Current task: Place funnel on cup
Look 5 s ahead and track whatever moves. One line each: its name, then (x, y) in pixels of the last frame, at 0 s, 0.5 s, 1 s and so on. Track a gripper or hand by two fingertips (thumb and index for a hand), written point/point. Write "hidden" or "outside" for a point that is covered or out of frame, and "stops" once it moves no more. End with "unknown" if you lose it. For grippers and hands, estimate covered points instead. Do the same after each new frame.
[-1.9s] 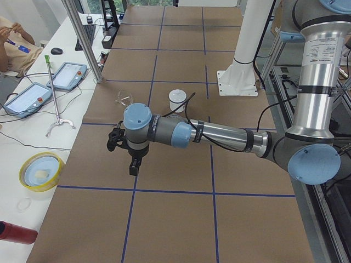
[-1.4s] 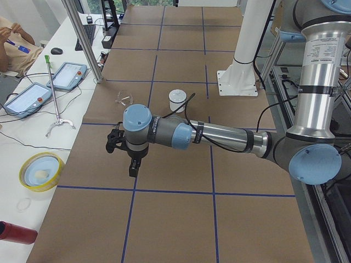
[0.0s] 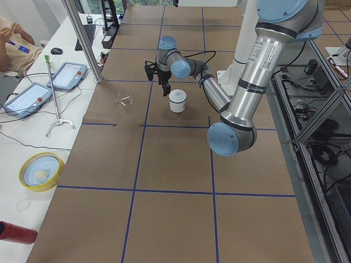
white round lid: (177, 95) (177, 95) (177, 95) (177, 95) (177, 95) (177, 95) (177, 95) (180, 100) (183, 105) (186, 109) (189, 114)
robot's left gripper: (165, 97)/(160, 86) (173, 94)/(168, 84) (177, 96)/(172, 87) (178, 97)/(173, 88) (178, 98)/(174, 90) (179, 97)/(175, 90) (178, 95)/(177, 92) (178, 90)/(176, 86) (182, 100)/(180, 96) (191, 111)/(188, 107) (195, 116)/(192, 112)

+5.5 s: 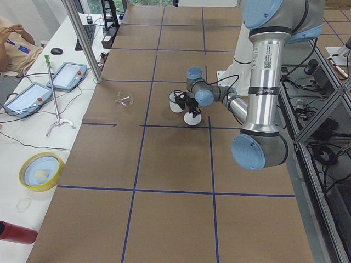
robot's left gripper: (194, 118)/(191, 114) (193, 119)/(191, 115) (194, 119)/(190, 114) (194, 119)/(187, 110) (175, 119)/(169, 109) (153, 112)/(147, 102) (141, 102)/(132, 92) (129, 95)/(119, 86) (129, 96)/(118, 87) (127, 98)/(117, 90) (123, 97)/(114, 90)

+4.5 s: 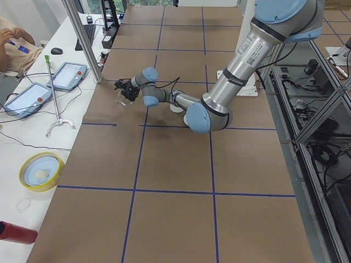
clear funnel: (124, 99) (124, 99) (124, 98) (123, 94) (138, 88) (154, 81) (165, 80) (171, 84) (177, 89) (178, 91) (178, 93)
human hand on the left: (10, 33)/(13, 31) (14, 31)/(17, 29) (16, 31)/(20, 28) (11, 39)/(15, 42) (10, 38)/(14, 38) (10, 36)/(12, 34) (9, 36)/(12, 33) (10, 38)/(13, 37) (10, 39)/(13, 42) (9, 38)/(12, 37) (8, 36)/(11, 33)
human hand on the right: (12, 30)/(10, 33) (15, 32)/(13, 35) (18, 34)/(15, 35) (13, 28)/(11, 31) (15, 33)/(15, 37) (17, 39)/(20, 44) (18, 42)/(22, 48) stops
robot's left gripper: (126, 98)/(116, 90) (123, 97)/(114, 90) (120, 96)/(115, 92) (118, 89)/(117, 89) (125, 73)/(124, 72) (145, 70)/(145, 69) (162, 77)/(161, 77) (169, 82)/(169, 81) (171, 86)/(170, 86) (172, 89)/(172, 89) (173, 90)/(173, 90)

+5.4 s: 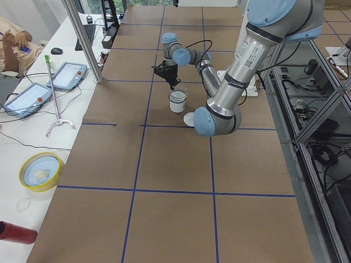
human hand on the left: (8, 35)/(10, 30) (9, 37)/(13, 35) (11, 39)/(15, 40) (10, 38)/(13, 40) (9, 38)/(12, 40) (8, 38)/(11, 41) (7, 39)/(10, 42) (5, 39)/(9, 41) (4, 38)/(7, 41) stops
robot's left gripper: (173, 90)/(173, 90) (173, 91)/(173, 90) (172, 91)/(172, 91) (172, 92)/(171, 91) (175, 91)/(167, 85) (162, 95)/(158, 85) (149, 114)/(150, 102) (146, 149)/(150, 134) (144, 176)/(149, 157) (155, 180)/(158, 160) (161, 189)/(163, 169)

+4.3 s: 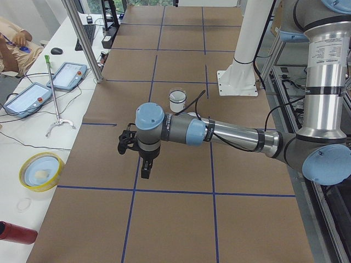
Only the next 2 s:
human hand on the left: (3, 38)/(5, 41) (2, 38)/(5, 41) (2, 38)/(5, 41) (6, 38)/(9, 41) (10, 38)/(13, 41)
robot's left gripper: (147, 176)/(152, 157) (162, 188)/(163, 168) stops

